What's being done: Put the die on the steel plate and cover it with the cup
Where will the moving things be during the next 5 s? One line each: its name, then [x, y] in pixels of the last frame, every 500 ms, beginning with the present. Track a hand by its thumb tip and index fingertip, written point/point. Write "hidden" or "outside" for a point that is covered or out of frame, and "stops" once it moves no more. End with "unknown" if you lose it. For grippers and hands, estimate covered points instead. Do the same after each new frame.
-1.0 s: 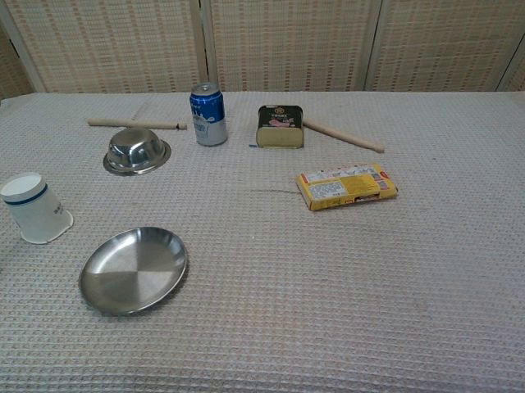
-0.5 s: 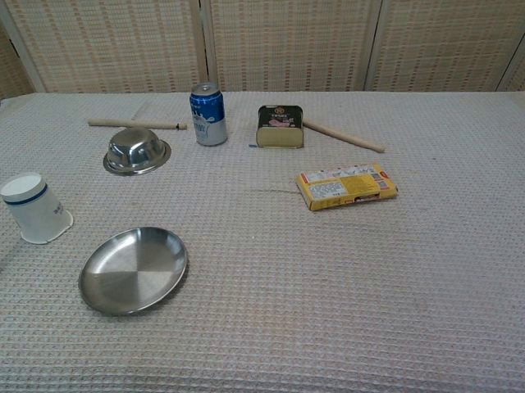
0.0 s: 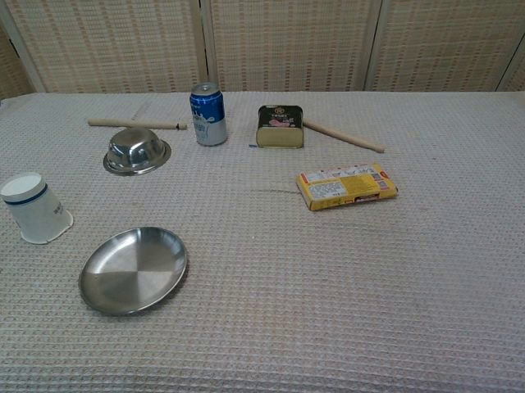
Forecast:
small white die: hidden hidden hidden hidden [62, 251] [107, 255] [135, 267] [141, 274] stops
grey robot hand with black fingers: outside outside outside outside [60, 260]/[67, 242] [104, 264]/[112, 247] [123, 267]/[145, 237] [62, 217]/[96, 151] [2, 214]/[36, 141] [13, 212]/[44, 164] [18, 214]/[44, 180]

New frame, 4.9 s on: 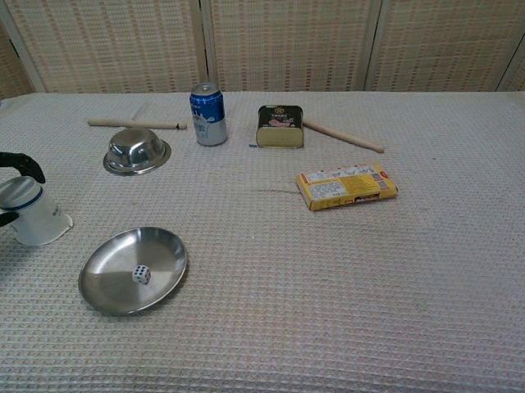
small white die: [141, 274] [141, 274] [141, 274] hidden hidden hidden hidden hidden hidden hidden [103, 249]
white paper cup with blue stripe: [34, 212] [44, 205] [97, 242] [119, 253] [110, 247] [114, 249] [94, 237] [105, 258] [97, 241] [72, 222] [15, 206]
round steel plate: [134, 271] [134, 271] [134, 271] [133, 271] [126, 266] [126, 266] [112, 258] [113, 260] [114, 260] [107, 252] [107, 252]
grey robot hand with black fingers: [17, 215]/[43, 182] [25, 210]/[51, 174] [75, 249]/[106, 210] [98, 261]/[130, 222] [93, 256]/[125, 219] [95, 258]/[128, 221] [77, 246]/[107, 211] [92, 273]/[126, 239] [84, 250]/[112, 219] [61, 231]/[86, 199] [4, 210]/[29, 175]

